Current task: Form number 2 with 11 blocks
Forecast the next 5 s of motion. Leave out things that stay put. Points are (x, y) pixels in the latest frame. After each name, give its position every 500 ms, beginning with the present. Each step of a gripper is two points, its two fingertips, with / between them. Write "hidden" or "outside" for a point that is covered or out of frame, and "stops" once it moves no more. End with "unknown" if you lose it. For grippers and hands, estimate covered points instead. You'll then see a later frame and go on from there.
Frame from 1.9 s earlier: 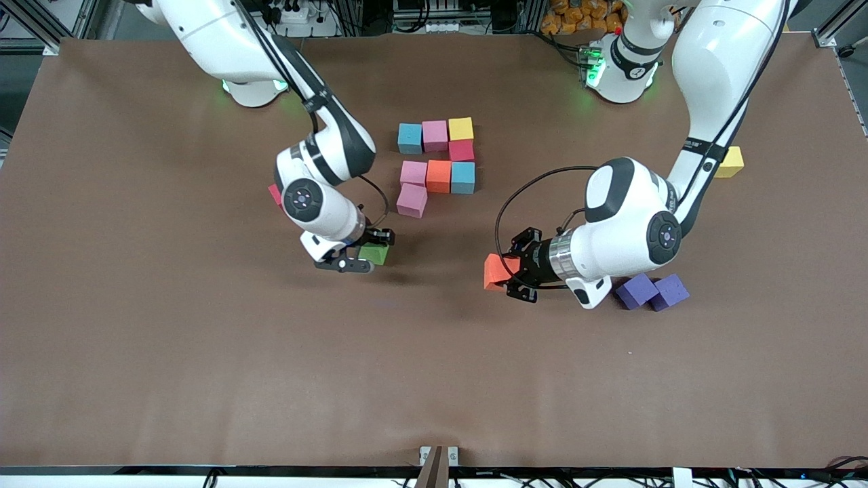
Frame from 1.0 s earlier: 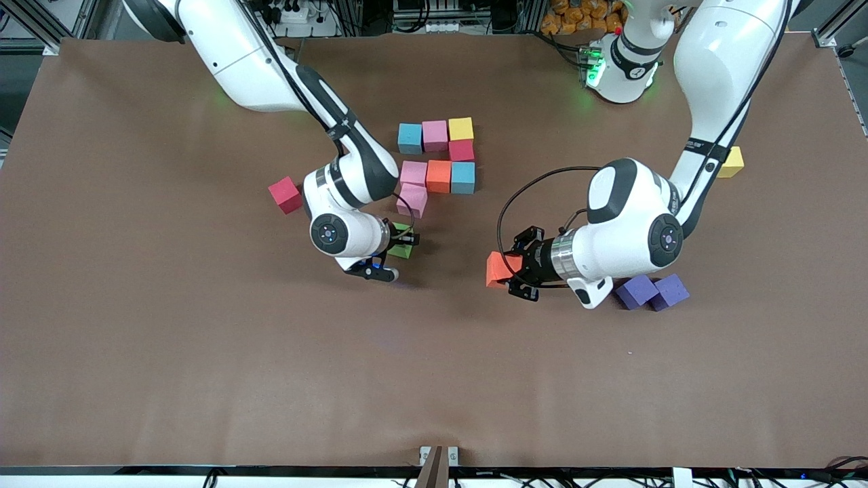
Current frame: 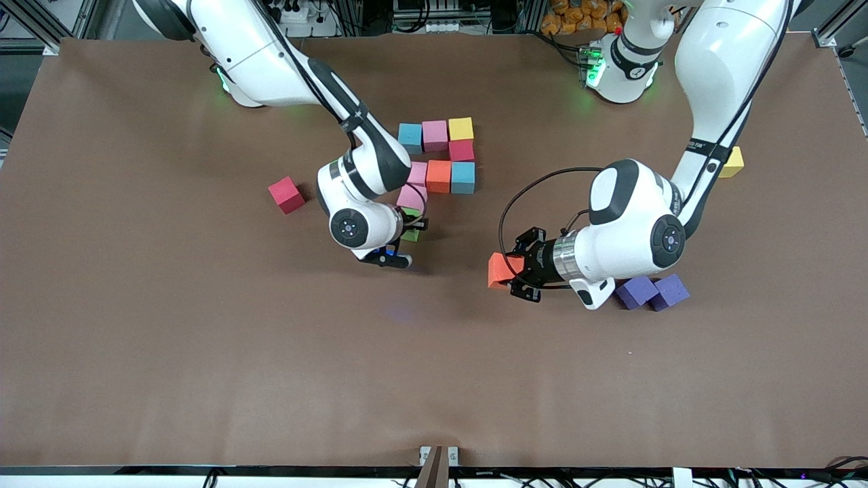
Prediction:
orange block: (505, 270) (505, 270) (505, 270) (503, 268) (495, 263) (477, 252) (460, 242) (439, 238) stops
robot's left gripper: (503, 282)/(504, 259) (503, 282)/(505, 258) (503, 282)/(505, 258) (501, 281)/(503, 257) (494, 273)/(499, 251) (480, 249)/(491, 230) (456, 244)/(465, 225) (433, 247)/(438, 228) stops
robot's right gripper: (399, 218)/(419, 221) (401, 215)/(422, 218) (391, 220)/(423, 224) (391, 225)/(421, 234) (368, 235)/(401, 243) (300, 257)/(337, 254) (291, 231)/(326, 218) (277, 215)/(312, 200) (264, 214)/(297, 199) (266, 210)/(298, 195) (270, 207)/(301, 191)

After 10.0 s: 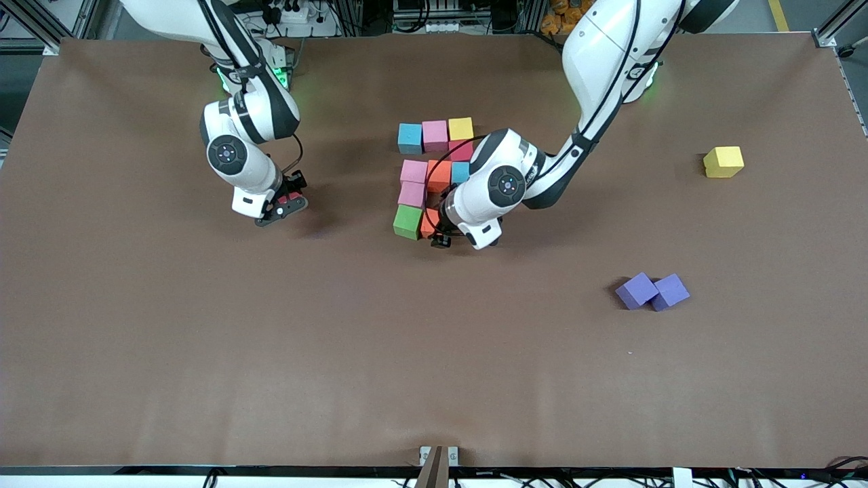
red block: (286, 195) (286, 195) (286, 195) (286, 195) (286, 195) (286, 199) hidden hidden hidden hidden (469, 217)
robot's left gripper: (431, 237)/(435, 210) (429, 237)/(434, 209) (451, 250)/(457, 221) (480, 258)/(489, 228) (521, 259)/(537, 233) (549, 256)/(572, 232) (577, 254)/(603, 232) (611, 250)/(640, 231) (637, 240)/(669, 224) (664, 233)/(702, 222) (670, 228)/(709, 216)
robot's right gripper: (277, 202)/(298, 191) (276, 202)/(298, 191) (276, 202)/(298, 191) (276, 202)/(298, 191) (276, 202)/(298, 191) (279, 206)/(297, 195) (290, 224)/(309, 211) (367, 229)/(385, 212) (437, 234)/(451, 215) (475, 226)/(484, 206) (468, 226)/(474, 206)

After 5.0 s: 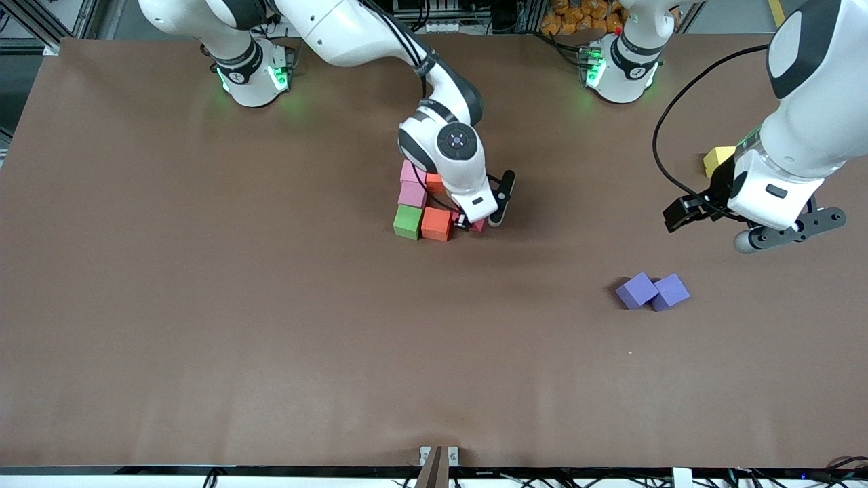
robot's left gripper: (669, 228)/(709, 217) (684, 228)/(723, 215) (691, 228)/(729, 214) (698, 227)/(735, 213) (698, 227)/(735, 213) (699, 227)/(736, 213) (711, 223)/(750, 210) (719, 203)/(762, 192) (716, 185)/(762, 178) (723, 179)/(770, 175) (721, 174)/(769, 172)
robot's right gripper: (468, 226)/(475, 206) (466, 229)/(470, 209) (465, 233)/(468, 213) (457, 235)/(459, 214) (455, 238)/(461, 209) (459, 240)/(465, 208) (452, 241)/(460, 208) (315, 269)/(346, 234) (144, 249)/(193, 228) (45, 218)/(98, 216) (53, 195)/(107, 194)

